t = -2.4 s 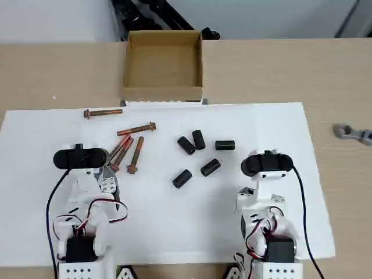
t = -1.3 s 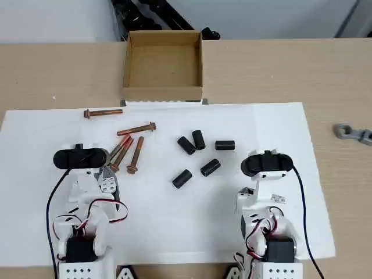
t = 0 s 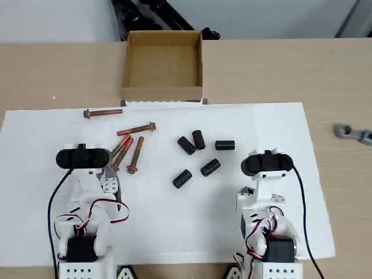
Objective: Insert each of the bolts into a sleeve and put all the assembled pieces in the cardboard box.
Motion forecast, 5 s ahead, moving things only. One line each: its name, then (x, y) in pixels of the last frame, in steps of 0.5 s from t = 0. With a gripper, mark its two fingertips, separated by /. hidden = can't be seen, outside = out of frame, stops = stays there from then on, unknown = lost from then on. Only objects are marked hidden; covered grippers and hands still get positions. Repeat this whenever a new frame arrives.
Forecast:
left gripper: (103, 166)/(109, 165) (104, 166)/(110, 165) (99, 171)/(105, 170) (90, 159)/(96, 158) (79, 142)/(86, 141) (76, 118)/(84, 115) (82, 118)/(94, 113) (85, 123)/(99, 117) (88, 128)/(100, 117) (90, 126)/(97, 111) (92, 126)/(96, 110)
right gripper: (241, 191)/(246, 187) (241, 191)/(246, 187) (242, 189)/(248, 186) (244, 175)/(250, 172) (246, 158)/(252, 156) (217, 151)/(229, 148) (210, 144)/(225, 140) (202, 141)/(219, 136) (196, 142)/(212, 136) stops

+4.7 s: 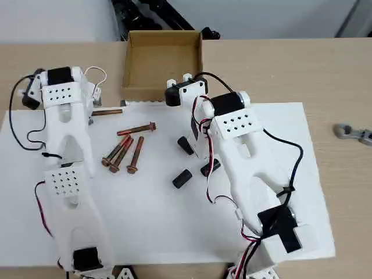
copper-colored flange bolt: (103, 113) (104, 115) (104, 120) (108, 116) (116, 97) (102, 63) (83, 26) (76, 48) (75, 104) (78, 137) (81, 151)
left gripper: (90, 124)/(95, 108) (93, 126)/(97, 111) (94, 127)/(99, 115) (99, 117)/(103, 110) (110, 96)/(116, 90) (96, 62)/(105, 59) (76, 25)/(89, 24) (68, 50)/(83, 50) (68, 106)/(83, 104) (71, 139)/(85, 135) (74, 152)/(88, 149)
right gripper: (194, 142)/(209, 137) (194, 142)/(209, 137) (194, 142)/(208, 137) (195, 141)/(207, 136) (198, 136)/(208, 132) (211, 139)/(221, 136) (228, 144)/(237, 141) (242, 162)/(249, 160) (238, 164)/(247, 161) (219, 151)/(233, 147) (198, 138)/(216, 134)

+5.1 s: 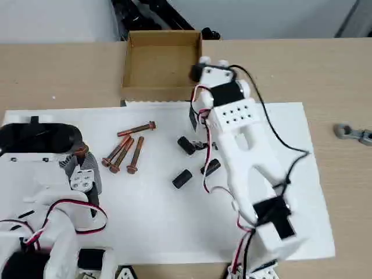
copper-colored flange bolt: (82, 153) (83, 155) (83, 155) (83, 155) (83, 155) (83, 155) (82, 152) (78, 136) (89, 126) (107, 116) (158, 117)
black cylindrical sleeve: (199, 139) (199, 139) (199, 140) (199, 140) (199, 141) (199, 141) (194, 130) (209, 106) (204, 134) (199, 152) (191, 145)
black cylindrical sleeve: (187, 145) (187, 145) (185, 147) (182, 149) (181, 150) (181, 150) (181, 150) (181, 150) (181, 150) (181, 150) hidden
left gripper: (75, 155)/(88, 152) (76, 156)/(90, 153) (76, 156)/(90, 153) (76, 156)/(90, 153) (76, 156)/(90, 153) (76, 156)/(90, 153) (75, 153)/(88, 150) (72, 136)/(84, 133) (83, 126)/(96, 123) (101, 116)/(115, 114) (151, 114)/(166, 117)
right gripper: (194, 135)/(213, 131) (189, 136)/(208, 132) (189, 137)/(207, 133) (189, 139)/(207, 135) (190, 139)/(206, 136) (193, 139)/(205, 137) (188, 129)/(201, 126) (200, 109)/(215, 103) (196, 135)/(211, 129) (191, 152)/(206, 145) (182, 144)/(197, 137)

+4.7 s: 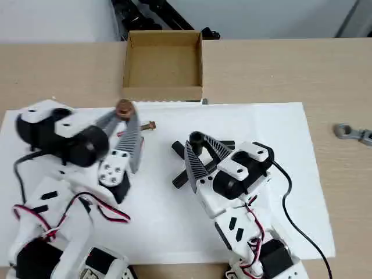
copper-colored flange bolt: (126, 114) (180, 119) (173, 105) (171, 102) (181, 110) (175, 107) (173, 106) (175, 111) (181, 124) (187, 137) (195, 124)
black cylindrical sleeve: (196, 143) (187, 146) (184, 146) (184, 146) hidden (184, 146) (184, 146) (184, 146) hidden hidden (195, 128)
left gripper: (119, 112)/(133, 113) (172, 116)/(188, 120) (165, 102)/(182, 104) (163, 100)/(180, 102) (173, 109)/(189, 111) (167, 105)/(184, 106) (165, 104)/(182, 105) (169, 106)/(186, 107) (178, 110)/(197, 113) (188, 115)/(207, 120) (146, 97)/(172, 101)
right gripper: (187, 142)/(203, 135) (178, 146)/(193, 138) (176, 144)/(190, 135) (176, 144)/(191, 135) (176, 144)/(191, 136) (176, 144)/(190, 136) (176, 144)/(190, 136) (177, 144)/(191, 137) (179, 145)/(194, 137) (182, 145)/(198, 137) (186, 124)/(203, 119)

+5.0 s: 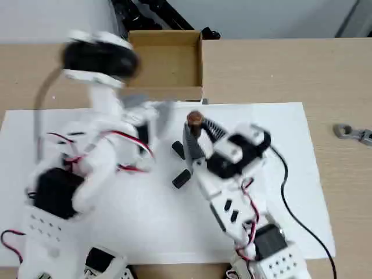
copper-colored flange bolt: (195, 124) (191, 104) (187, 85) (184, 70) hidden hidden hidden (186, 71) stops
black cylindrical sleeve: (195, 128) (191, 108) (186, 88) (183, 72) hidden hidden hidden (186, 75) stops
left gripper: (146, 97)/(172, 101) (121, 107)/(143, 109) (95, 117)/(114, 118) (75, 126)/(92, 125) (79, 131)/(97, 130) (92, 126)/(108, 129) (107, 119)/(121, 127) (123, 113)/(134, 125) (142, 114)/(148, 127) (142, 121)/(148, 134) (139, 125)/(144, 133)
right gripper: (186, 124)/(203, 119) (183, 106)/(198, 102) (179, 88)/(194, 84) (177, 70)/(191, 67) (179, 52)/(194, 51) (198, 78)/(211, 77) (222, 116)/(231, 114) (241, 150)/(248, 147) (242, 162)/(248, 159) stops

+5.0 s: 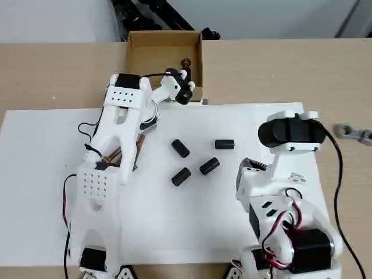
copper-colored flange bolt: hidden hidden hidden (101, 136) (86, 149) (72, 163) (71, 163) (71, 163) (73, 164) (74, 164) (75, 157)
black cylindrical sleeve: (180, 148) (180, 148) (180, 148) (180, 148) (180, 148) (180, 148) (179, 148) (178, 148) (181, 147) hidden (169, 116)
left gripper: (139, 125)/(144, 133) (137, 115)/(142, 123) (121, 107)/(127, 114) (99, 127)/(112, 133) (80, 148)/(94, 150) (66, 163)/(80, 162) (65, 163)/(79, 161) (65, 163)/(79, 160) (67, 163)/(81, 162) (67, 164)/(81, 163) (68, 155)/(82, 154)
right gripper: (242, 162)/(248, 159) (242, 165)/(247, 162) (238, 153)/(243, 150) (215, 147)/(224, 144) (193, 144)/(207, 139) (172, 142)/(189, 135) (171, 150)/(187, 142) (171, 151)/(185, 142) (174, 149)/(186, 142) (168, 138)/(179, 131) (164, 127)/(177, 118)

